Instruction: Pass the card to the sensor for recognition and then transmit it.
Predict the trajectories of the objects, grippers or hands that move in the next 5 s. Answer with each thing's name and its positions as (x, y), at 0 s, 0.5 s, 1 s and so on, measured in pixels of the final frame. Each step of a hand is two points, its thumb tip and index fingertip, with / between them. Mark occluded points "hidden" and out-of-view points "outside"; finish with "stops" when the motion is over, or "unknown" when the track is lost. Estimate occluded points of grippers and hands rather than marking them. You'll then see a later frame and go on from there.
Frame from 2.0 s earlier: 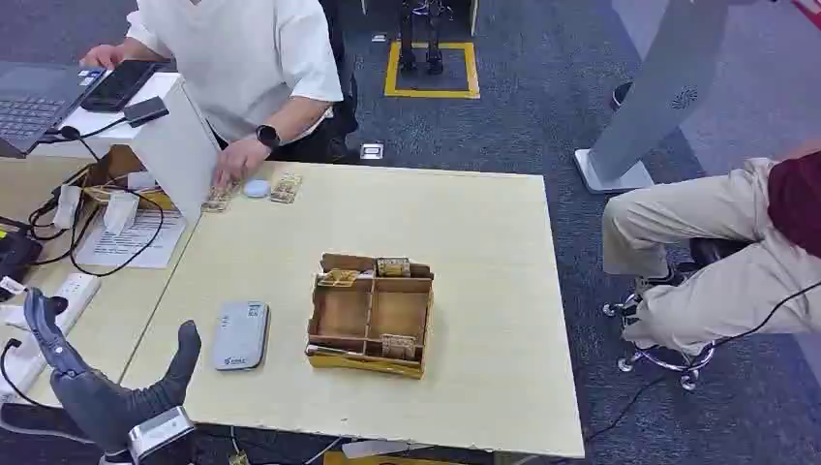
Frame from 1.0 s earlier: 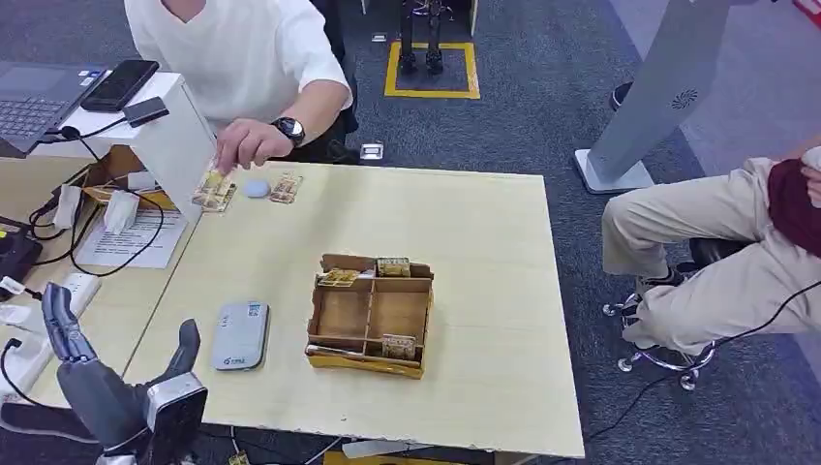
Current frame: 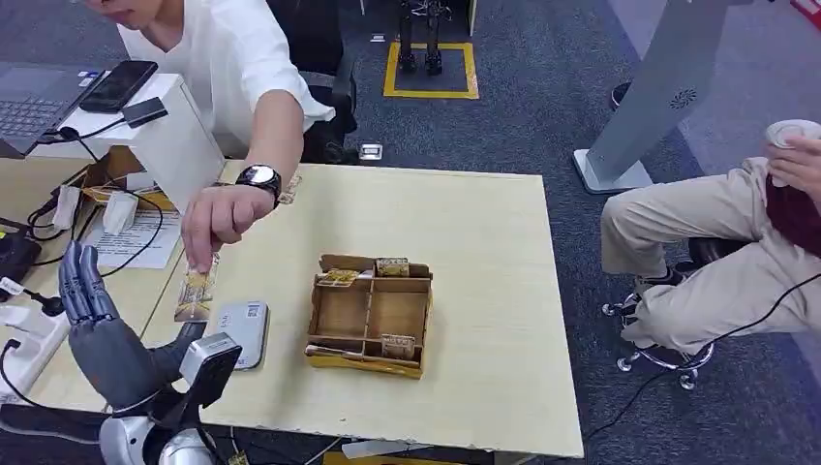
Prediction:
gold printed card: (196, 289) (188, 283) (180, 276) (172, 270) (176, 285) (180, 301) (192, 321) (205, 336) (220, 343) (235, 350) (240, 349)
white paper cup: (793, 149) (786, 167) (779, 186) (772, 204) (756, 220) (739, 235) (732, 237) (728, 236) (728, 230) (728, 225) (723, 218)
robot hand: (198, 321)/(89, 248) (186, 307)/(112, 255) (174, 293)/(136, 262) (163, 279)/(159, 270) (171, 292)/(167, 283) (180, 306)/(176, 297) (193, 324)/(189, 315) (209, 338)/(205, 329) (228, 346)/(224, 336) (247, 354)/(244, 343) (253, 353)/(250, 341)
human hand with watch on the right: (191, 258)/(203, 271) (221, 257)/(230, 271) (251, 256)/(257, 271) (281, 256)/(285, 271) (263, 270)/(266, 288) (245, 284)/(248, 306) (245, 284)/(248, 306) (245, 285)/(248, 306) stops
bystander's hand: (788, 140)/(767, 150) (783, 161)/(762, 171) (777, 181)/(758, 192) (772, 202)/(753, 213) (753, 218)/(741, 230) (734, 235)/(729, 247) (727, 235)/(721, 247) (722, 233)/(717, 245) (720, 229)/(715, 240) (718, 225)/(714, 235) (713, 218)/(709, 228)

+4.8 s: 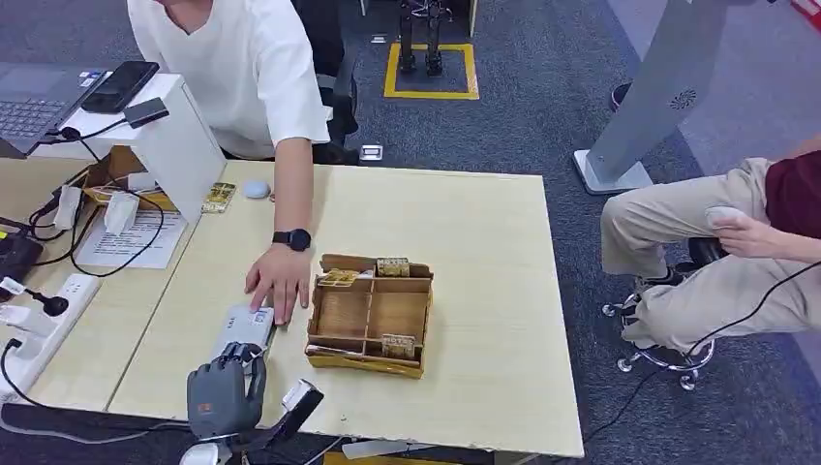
gold printed card: (244, 355) (235, 340) (227, 326) (218, 324) (237, 342) (251, 351) (236, 341) (203, 314) (215, 283) (250, 242) (279, 201)
white paper cup: (727, 222) (716, 212) (704, 202) (683, 224) (678, 227) (677, 229) (724, 183) (708, 152) (697, 138) (735, 138) (795, 153)
robot hand: (258, 358)/(255, 347) (245, 345)/(242, 333) (232, 331)/(230, 320) (222, 324)/(218, 313) (246, 342)/(243, 332) (264, 352)/(263, 340) (239, 343)/(233, 332) (200, 319)/(184, 311) (208, 283)/(195, 278) (254, 266)/(218, 252) (273, 273)/(200, 247)
human hand with watch on the right: (248, 289)/(253, 311) (248, 289)/(253, 310) (248, 289)/(254, 310) (209, 273)/(242, 306) (236, 286)/(250, 310) (248, 293)/(250, 313) (248, 293)/(250, 313) (213, 286)/(243, 311) (228, 270)/(242, 286) (258, 230)/(256, 243) (279, 187)/(282, 198)
bystander's hand: (717, 222)/(713, 232) (707, 212)/(702, 221) (697, 202)/(690, 209) (678, 221)/(671, 228) (675, 224)/(667, 232) (675, 226)/(668, 236) (731, 168)/(708, 184) (719, 136)/(691, 152) (709, 122)/(679, 137) (753, 123)/(715, 138) (805, 142)/(781, 154)

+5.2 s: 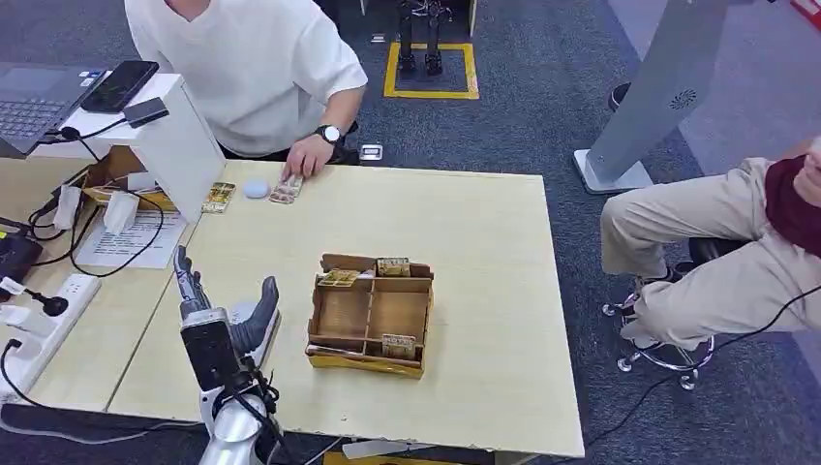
white paper cup: (817, 161) (819, 166) (816, 163) (811, 150) (812, 144) (811, 145) (807, 141) (803, 135) (799, 130) (777, 135) (754, 140)
robot hand: (269, 279)/(182, 249) (270, 305)/(170, 258) (289, 321)/(203, 263) (292, 322)/(254, 271) (291, 310)/(276, 251) (316, 322)/(322, 260) (323, 331)/(338, 267) (325, 337)/(344, 272) (327, 343)/(350, 277) (334, 339)/(356, 272) (341, 336)/(362, 267)
human hand with watch on the right: (285, 173)/(294, 181) (269, 177)/(276, 193) (267, 185)/(270, 201) (269, 187)/(272, 198) (281, 185)/(287, 209) (297, 221)/(318, 241) (302, 237)/(325, 251) (304, 246)/(326, 254) (307, 254)/(327, 258) stops
bystander's hand: (818, 152)/(807, 163) (819, 163)/(809, 176) (816, 151)/(806, 169) (805, 134)/(797, 159) (801, 125)/(791, 154) (796, 127)/(796, 150) (796, 124)/(793, 142) (797, 119)/(787, 134) (798, 113)/(781, 126) (770, 120)/(762, 134) (743, 128)/(743, 142)

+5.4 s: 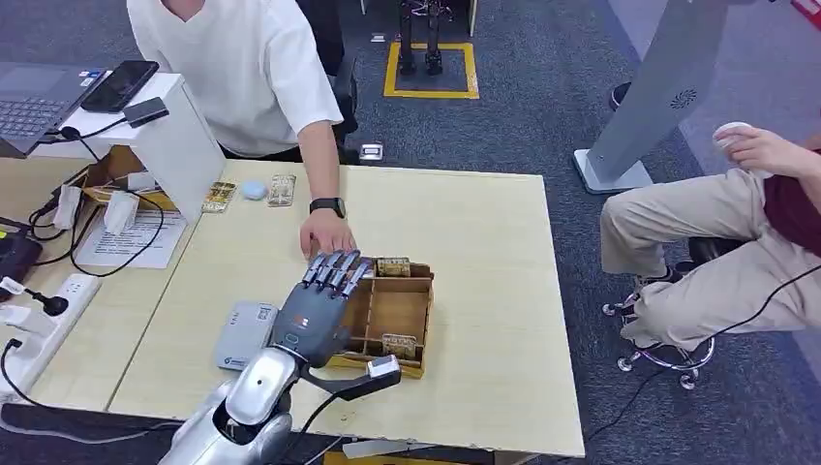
robot hand: (346, 333)/(367, 263) (335, 316)/(344, 247) (331, 312)/(337, 241) (333, 319)/(341, 249) (333, 308)/(337, 260) (333, 298)/(333, 271) (330, 293)/(330, 273) (328, 291)/(328, 276) (304, 291)/(306, 277) (245, 286)/(254, 273) (186, 281)/(202, 268)
bystander's hand: (721, 134)/(727, 149) (721, 132)/(729, 149) (712, 139)/(721, 153) (706, 143)/(715, 155) (709, 141)/(715, 155) (712, 140)/(715, 154) (711, 141)/(713, 154) (710, 141)/(712, 154) (718, 142)/(715, 153) (741, 143)/(724, 153) (764, 144)/(732, 153)

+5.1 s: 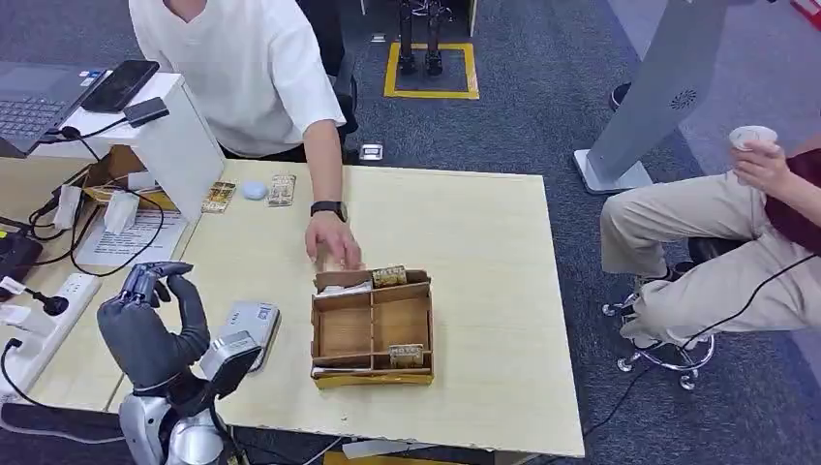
white paper cup: (753, 150) (798, 162) (816, 181) (809, 194) (809, 185) (808, 184) (792, 179) (776, 177) (764, 182) stops
robot hand: (174, 280)/(191, 267) (199, 282)/(179, 259) (268, 318)/(193, 270) (293, 352)/(242, 301) (309, 378)/(300, 328) (323, 391)/(330, 338) (334, 398)/(350, 344) (342, 400)/(365, 342) (338, 378)/(355, 313) (338, 374)/(356, 311) (350, 379)/(360, 362)
human hand with watch on the right: (312, 256)/(341, 261) (311, 276)/(327, 275) (321, 262)/(331, 265) (318, 261)/(328, 263) (318, 261)/(328, 262) (319, 258)/(328, 261) (319, 258)/(328, 261) (320, 259)/(329, 261) (323, 260)/(333, 263) stops
bystander's hand: (768, 144)/(734, 153) (803, 144)/(779, 162) (818, 167)/(803, 178) (813, 181)/(794, 190) (811, 164)/(794, 179) (808, 163)/(789, 173) (783, 160)/(773, 173) (759, 159)/(758, 175) (746, 166)/(746, 180) (748, 169)/(744, 184) (748, 173)/(741, 187)

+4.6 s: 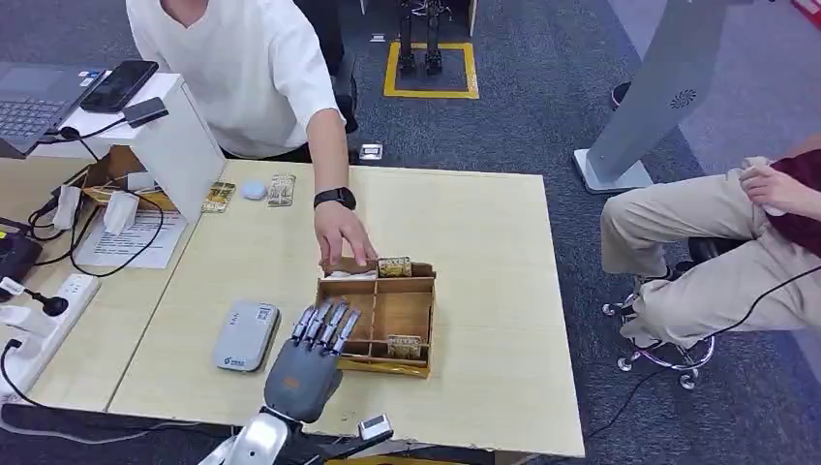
divided cardboard box: (373, 317) (373, 322) (371, 326) (368, 323) (363, 319) (361, 317) (360, 311) (360, 308) (361, 308) stops
gold metro card: (404, 347) (400, 354) (395, 359) (393, 355) (387, 351) (385, 349) (383, 349) (382, 349) (382, 349) (382, 351) (381, 357)
white paper cup: (763, 188) (761, 186) (761, 186) (762, 186) (764, 184) (765, 184) (768, 186) (778, 186) (793, 182) (799, 172) (781, 176)
robot hand: (339, 374)/(357, 312) (349, 379)/(359, 363) (347, 379)/(355, 367) (350, 385)/(358, 374) (353, 389)/(362, 379) (357, 391)/(366, 376) (356, 399)/(373, 356) (356, 404)/(376, 345) (358, 405)/(377, 345) (360, 402)/(377, 344) (362, 403)/(387, 346)
human hand with watch on the right: (325, 261)/(335, 263) (325, 263)/(334, 267) (325, 264)/(333, 268) (325, 254)/(336, 261) (325, 229)/(344, 243) (396, 275)/(400, 300) (389, 339)/(393, 363) (421, 325)/(422, 348) (437, 284)/(438, 312) (325, 252)/(343, 259) (323, 257)/(344, 263)
bystander's hand: (749, 170)/(744, 185) (747, 172)/(741, 187) (749, 170)/(743, 183) (752, 169)/(746, 181) (753, 168)/(748, 179) (752, 166)/(750, 180) (753, 167)/(752, 184) (763, 167)/(761, 184) (776, 162)/(774, 180) (783, 152)/(779, 168) (765, 159)/(763, 173)

